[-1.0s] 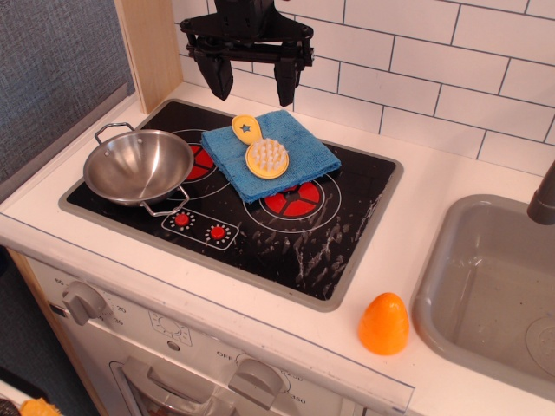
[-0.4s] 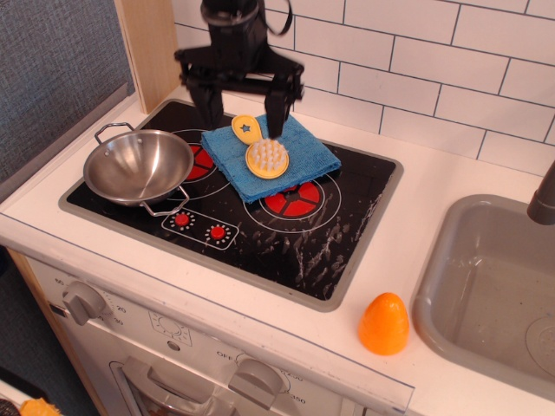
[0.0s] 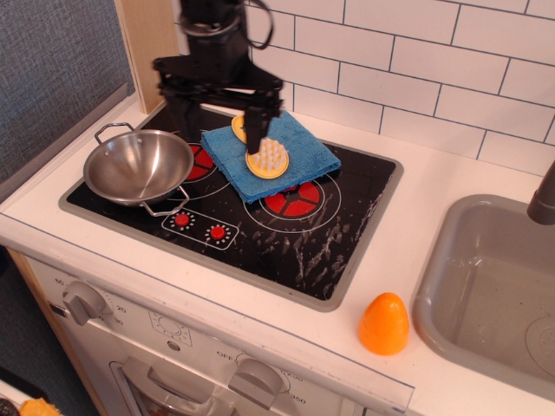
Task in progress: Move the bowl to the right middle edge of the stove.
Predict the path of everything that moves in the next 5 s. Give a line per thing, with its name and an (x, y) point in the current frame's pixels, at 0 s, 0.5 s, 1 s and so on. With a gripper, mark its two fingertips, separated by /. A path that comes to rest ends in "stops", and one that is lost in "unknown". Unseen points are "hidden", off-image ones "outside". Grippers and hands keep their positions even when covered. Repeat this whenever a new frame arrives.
steel bowl with handles: (139, 168) (139, 168) (139, 168) (123, 169) (89, 172) (92, 170) (135, 133) (248, 160) (315, 202) (308, 203) (311, 208)
black robot gripper: (190, 140)/(253, 153) (169, 151)/(230, 166) (150, 172)/(211, 185) (129, 193)/(171, 205) (120, 191)/(139, 198) (122, 188)/(141, 195) (170, 153)/(187, 161) (281, 182)/(299, 194) (343, 231)/(362, 245) (320, 232)/(352, 253) (294, 231)/(352, 266)

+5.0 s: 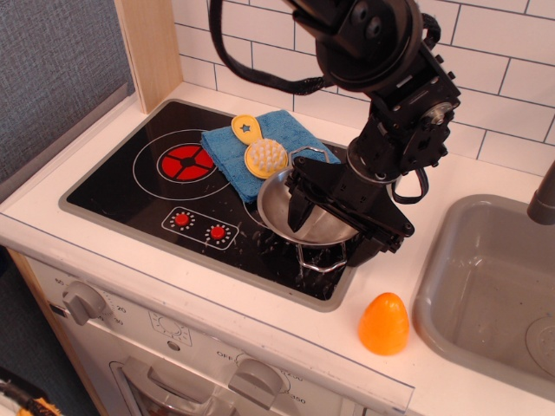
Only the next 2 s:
black robot gripper: (294, 231)/(352, 266) (308, 209)/(369, 244) (322, 187)/(387, 221) (325, 150)/(396, 181) (317, 127)/(392, 157)

